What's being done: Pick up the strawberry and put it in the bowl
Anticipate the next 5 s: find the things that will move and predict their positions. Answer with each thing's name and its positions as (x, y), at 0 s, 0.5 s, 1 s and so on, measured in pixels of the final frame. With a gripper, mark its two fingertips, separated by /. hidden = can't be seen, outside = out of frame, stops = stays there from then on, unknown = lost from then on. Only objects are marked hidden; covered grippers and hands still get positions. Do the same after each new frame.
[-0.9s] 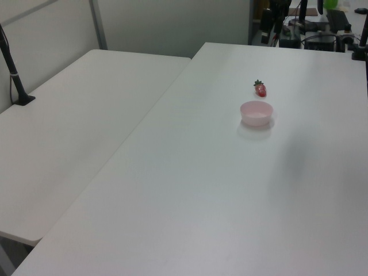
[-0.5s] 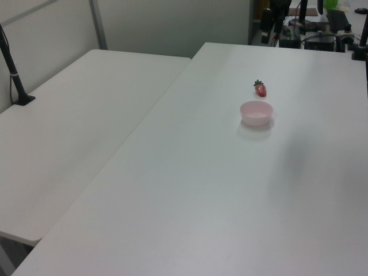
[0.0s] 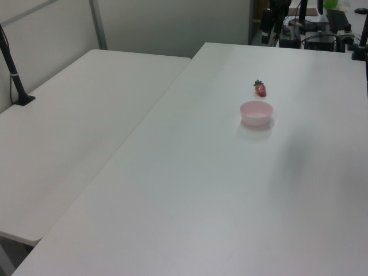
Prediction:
red strawberry: (260, 89) (260, 89) (260, 89) (260, 89) (260, 89) (260, 89) (260, 89) (260, 90) (260, 90) (258, 89) (251, 85)
gripper: (276, 33)/(265, 43) (286, 33)/(275, 44) (295, 43)/(277, 50) (278, 68)/(258, 71) (274, 80)/(254, 84) (269, 86)/(251, 90) (268, 89)/(253, 93) (266, 91)/(255, 94) (265, 91)/(256, 93) (262, 90)/(254, 93) (254, 87)/(245, 89)

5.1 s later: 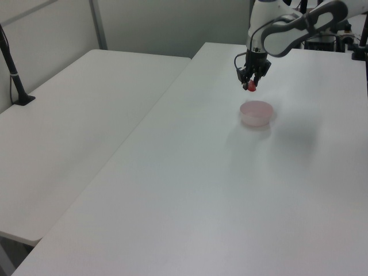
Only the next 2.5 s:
red strawberry: (251, 85) (254, 92) (257, 103) (258, 111) stops
gripper: (254, 86)/(245, 89) (257, 91)/(250, 96) (261, 103)/(254, 109) (264, 100)/(249, 112) (266, 73)/(248, 83) (288, 42)/(267, 49)

